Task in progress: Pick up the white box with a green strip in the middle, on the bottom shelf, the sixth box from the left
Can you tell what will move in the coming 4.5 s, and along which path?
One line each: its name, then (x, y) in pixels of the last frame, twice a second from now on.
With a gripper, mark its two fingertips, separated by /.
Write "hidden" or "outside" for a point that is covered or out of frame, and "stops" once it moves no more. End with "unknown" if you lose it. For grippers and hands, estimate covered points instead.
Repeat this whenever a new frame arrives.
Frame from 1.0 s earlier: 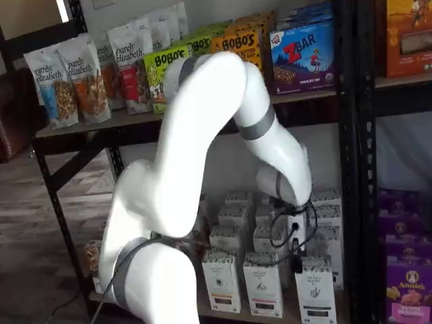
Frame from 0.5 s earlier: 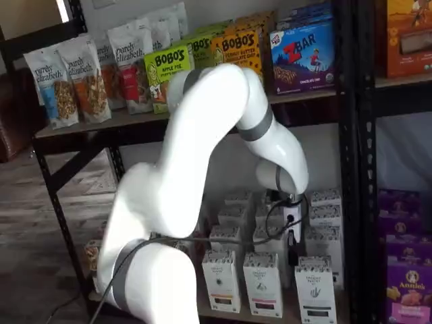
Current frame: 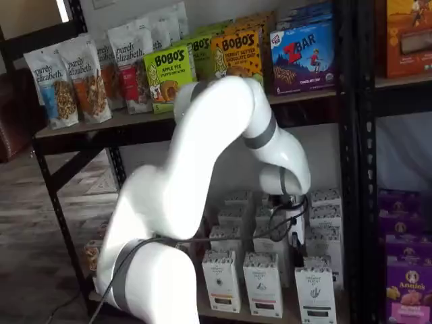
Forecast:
white box with green strip: (315, 292) (315, 292) (315, 292) (315, 292) (315, 292) (315, 292) (315, 292) (305, 294) (291, 290) (279, 281)
gripper: (299, 263)/(300, 243) (302, 268)/(303, 248) (304, 272)/(305, 251) (305, 279)/(306, 258) (306, 281)/(307, 263) (306, 280)/(307, 266) (306, 280)/(307, 267) (297, 281)/(298, 268) (282, 278)/(283, 265) (269, 269)/(271, 255)

